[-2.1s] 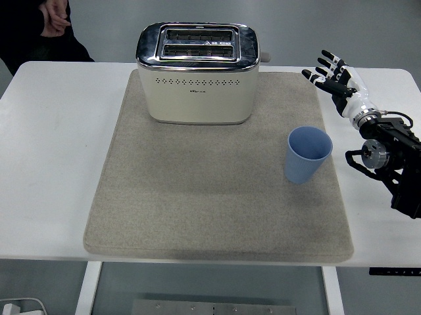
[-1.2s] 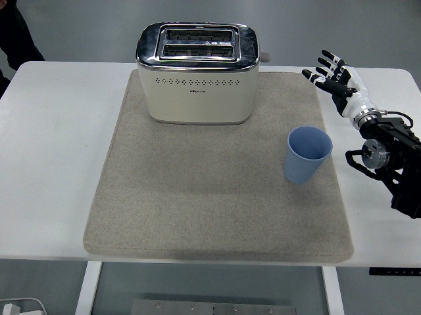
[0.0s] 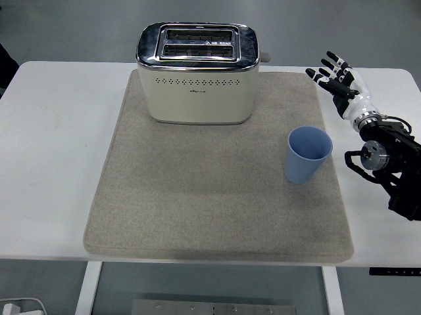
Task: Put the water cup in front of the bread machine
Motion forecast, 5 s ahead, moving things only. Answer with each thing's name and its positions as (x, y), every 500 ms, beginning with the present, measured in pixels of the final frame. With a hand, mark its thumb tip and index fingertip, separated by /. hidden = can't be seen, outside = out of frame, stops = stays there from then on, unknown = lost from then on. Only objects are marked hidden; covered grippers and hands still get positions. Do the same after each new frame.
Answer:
black and white robot hand: (307, 70)/(328, 53) (309, 69)/(331, 51) (309, 68)/(330, 51) (309, 68)/(330, 51) (308, 68)/(330, 50) (310, 72)/(328, 48) (329, 97)/(340, 64) (347, 147)/(352, 109) (361, 160)/(366, 121) (371, 146)/(378, 107) outside

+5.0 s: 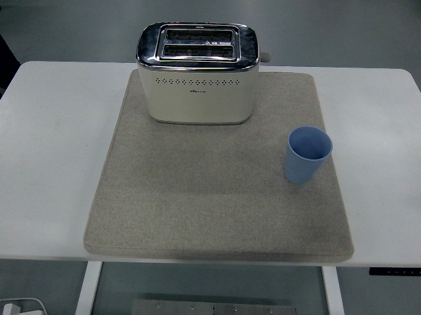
blue plastic cup: (307, 154) (307, 154) (307, 154) (307, 154) (307, 154) (301, 152) (299, 153) (275, 140) (229, 134) (197, 132) (194, 130)
black and white robot hand: outside (364, 169)/(369, 124) (339, 175)/(344, 131) (322, 173)/(327, 129) (306, 169)/(311, 125) (293, 167)/(298, 122) (291, 168)/(293, 125) (269, 156)/(270, 111) (223, 150)/(222, 104) (191, 147)/(190, 104) (188, 143)/(188, 103)

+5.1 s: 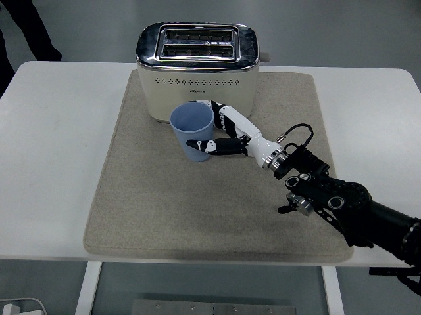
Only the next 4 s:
black and white robot hand: (187, 142)/(187, 103) (187, 144)/(188, 104) (188, 146)/(191, 98) (186, 147)/(188, 99) (210, 142)/(212, 96) (248, 141)/(251, 96) (277, 113)/(287, 75) (291, 73)/(312, 44) (278, 66)/(298, 39)

